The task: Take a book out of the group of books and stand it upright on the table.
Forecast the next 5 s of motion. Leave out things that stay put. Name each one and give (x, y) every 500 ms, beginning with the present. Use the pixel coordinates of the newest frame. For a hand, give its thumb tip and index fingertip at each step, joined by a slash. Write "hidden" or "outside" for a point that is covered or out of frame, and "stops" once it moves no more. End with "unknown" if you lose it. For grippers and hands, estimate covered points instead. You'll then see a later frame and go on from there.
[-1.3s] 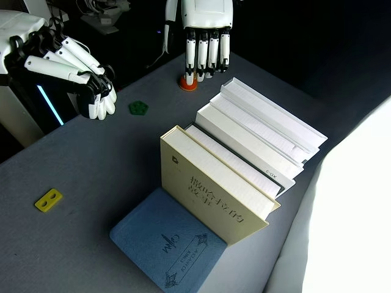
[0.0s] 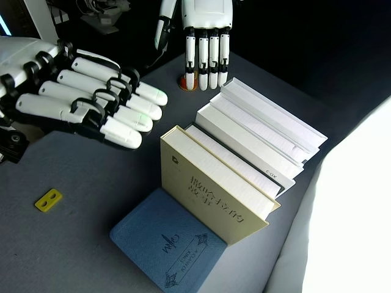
black hardcover book: (222, 179) (222, 179) (222, 179) (217, 176) (207, 170) (195, 163) (178, 158) (174, 162) (175, 167) (176, 171) (177, 172)
left robot hand: (133, 78)/(166, 100) (157, 77)/(189, 100) (164, 78)/(205, 110) (155, 79)/(199, 114) (144, 79)/(182, 110) (130, 80)/(164, 106) (111, 86)/(143, 106) (100, 97)/(132, 117) (97, 108)/(130, 126) (95, 118)/(130, 134) (94, 123)/(129, 140)

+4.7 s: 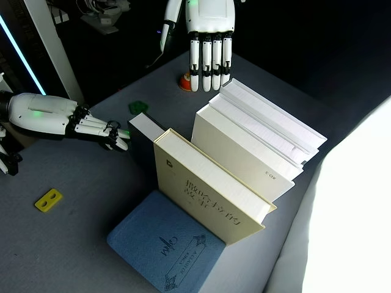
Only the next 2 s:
left robot hand: (95, 122)/(131, 137) (93, 123)/(127, 142) (85, 103)/(107, 134) (77, 89)/(82, 128) (66, 82)/(62, 127)
right robot hand: (164, 53)/(194, 91) (164, 53)/(194, 91) (165, 53)/(193, 80) (167, 53)/(195, 72) (169, 54)/(195, 68)

